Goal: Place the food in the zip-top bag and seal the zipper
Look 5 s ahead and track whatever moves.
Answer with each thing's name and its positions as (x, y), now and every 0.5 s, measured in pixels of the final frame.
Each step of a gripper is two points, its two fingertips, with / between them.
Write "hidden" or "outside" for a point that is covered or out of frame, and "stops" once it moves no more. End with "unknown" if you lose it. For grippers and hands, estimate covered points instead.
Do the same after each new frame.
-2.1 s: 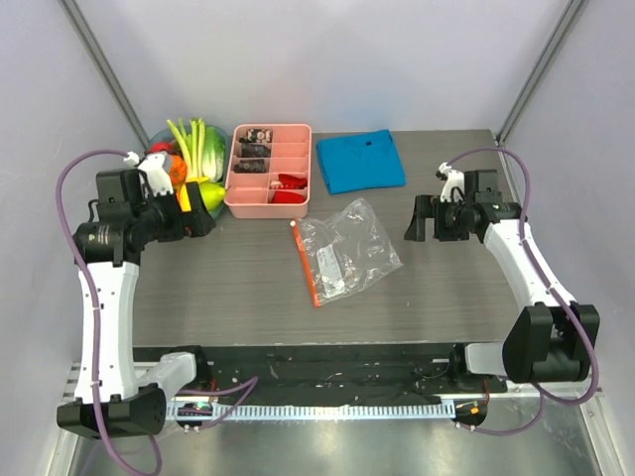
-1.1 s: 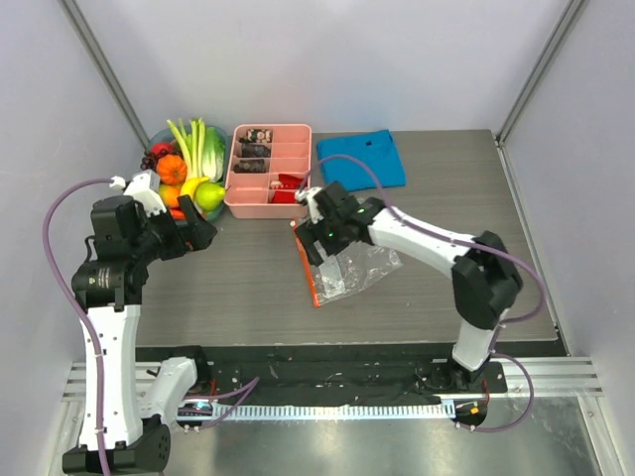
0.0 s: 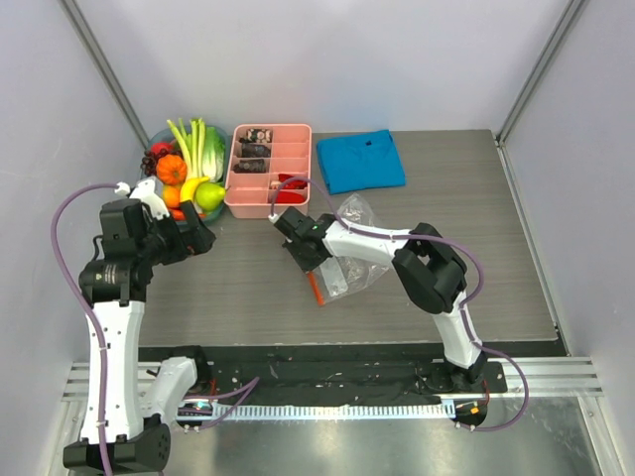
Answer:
clear zip-top bag with orange zipper: (345, 250) (345, 229) (346, 214) (330, 225) (308, 240) (335, 218) (348, 227) (350, 229) (375, 224) (395, 238) (392, 238)
left gripper: (200, 254)/(215, 238) (216, 244)/(231, 231) (242, 227)/(256, 217) (284, 222)/(294, 215) (316, 214)/(321, 207) (316, 221)/(320, 217) (309, 235)/(313, 233) (309, 208)/(314, 204) (228, 183)/(239, 176) (170, 164)/(190, 158) (167, 167)/(192, 158)

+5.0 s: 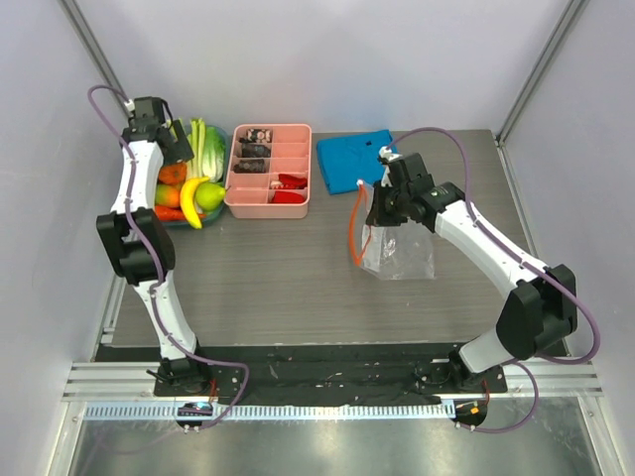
clear zip-top bag with orange zipper: (392, 238) (390, 236) (364, 233) (330, 238) (322, 245) (324, 239) (327, 235) (330, 236) (336, 236) stops
small orange pumpkin: (172, 170) (173, 170) (187, 132) (296, 180) (332, 221) (321, 227) (328, 226) (332, 237) (337, 244) stops
left gripper: (167, 167)/(192, 158) (167, 168)/(190, 161) (180, 141)/(197, 130) (292, 185)/(301, 177) (326, 223)/(335, 217) (301, 222)/(313, 216) (250, 188)/(260, 182) (235, 193)/(252, 184) (211, 205)/(235, 184) (203, 208)/(227, 195) (203, 211)/(226, 199)

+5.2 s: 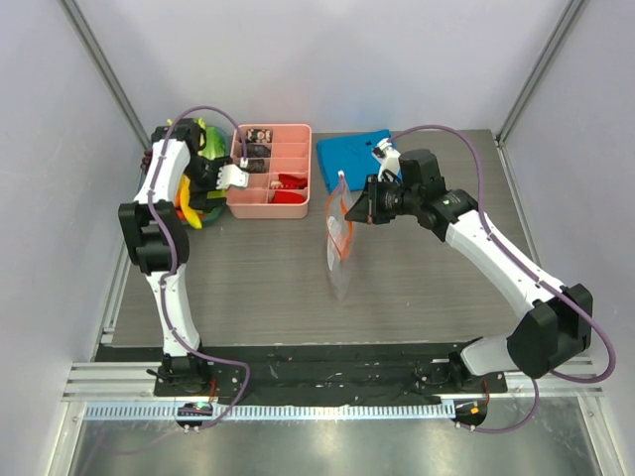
green pear: (209, 195) (209, 195) (238, 174) (302, 179) (329, 216) (348, 244) (340, 268) (340, 276) stops
yellow banana: (190, 199) (190, 199) (190, 199) (190, 199) (190, 199) (190, 199) (190, 199) (190, 199) (190, 199) (190, 199) (199, 180)
left gripper: (202, 211)/(225, 200) (202, 205)/(226, 193) (231, 186)/(251, 173) (299, 192)/(311, 185) (321, 213)/(331, 206) (299, 212)/(310, 204) (197, 194)/(208, 184) (176, 192)/(190, 187) (187, 180)/(202, 184) (184, 182)/(196, 188) (195, 167)/(206, 168)

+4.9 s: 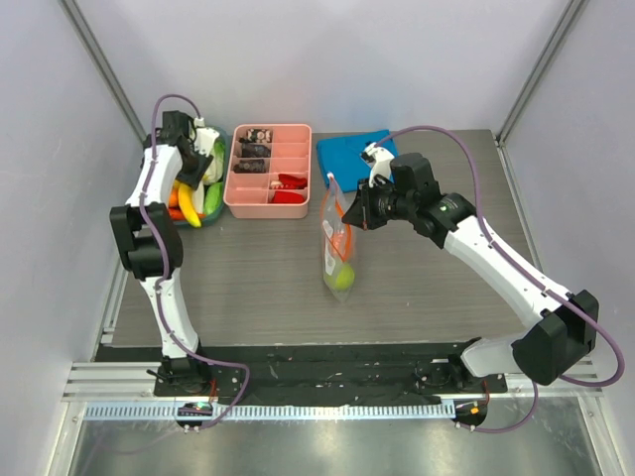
yellow banana: (189, 198) (225, 138) (324, 182) (336, 210) (333, 223) (330, 235) (327, 248) (325, 258) stops
green and orange mango: (161, 195) (161, 195) (161, 195) (161, 195) (161, 195) (161, 195) (161, 195) (161, 195) (162, 195) (161, 185) (162, 164)
left gripper: (186, 183)/(196, 188) (217, 130)/(229, 120) (323, 151)/(334, 164) (313, 172)/(325, 185) (269, 174)/(282, 180) (225, 176)/(239, 175) (180, 178)/(196, 170) (148, 184)/(166, 169) (150, 200)/(170, 179) (148, 193)/(167, 170) (152, 170)/(169, 150)

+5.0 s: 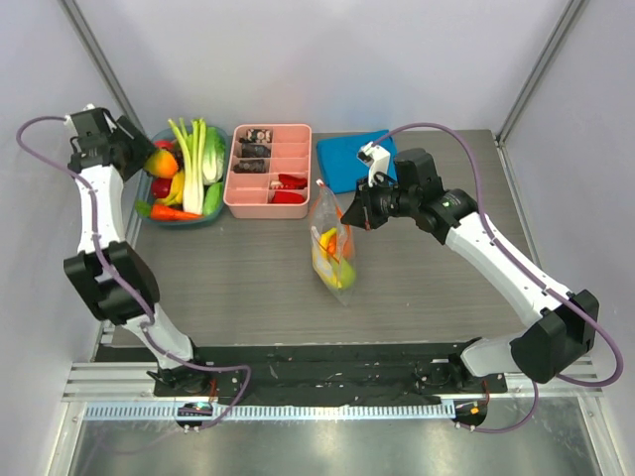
green and orange mango: (157, 162) (208, 190) (209, 189) (209, 189) (208, 187) (218, 166) (299, 192) (318, 220) (341, 236) stops
left gripper: (140, 170)/(158, 150) (267, 175)/(281, 155) (213, 176)/(230, 175) (202, 183)/(224, 184) (195, 190)/(218, 186) (205, 176)/(227, 168) (291, 203)/(306, 198) (299, 232)/(323, 223) (296, 212)/(320, 196) (183, 195)/(208, 180) (153, 206)/(174, 188)

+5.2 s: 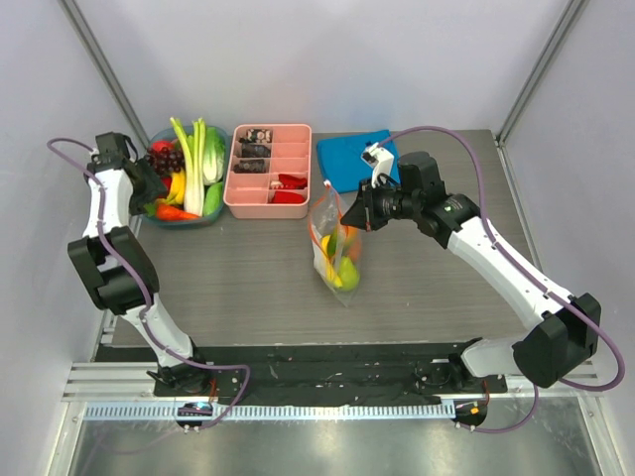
orange carrot with green top: (172, 212) (172, 212) (189, 195) (237, 156) (305, 193) (332, 229) (327, 258) stops
left gripper: (149, 212)/(168, 192) (149, 212)/(165, 195) (167, 191)/(176, 181) (210, 151)/(218, 142) (294, 177)/(301, 170) (315, 198)/(325, 188) (277, 196)/(294, 179) (170, 154)/(190, 148) (158, 169)/(178, 166) (161, 168)/(176, 166) (159, 167)/(168, 166)

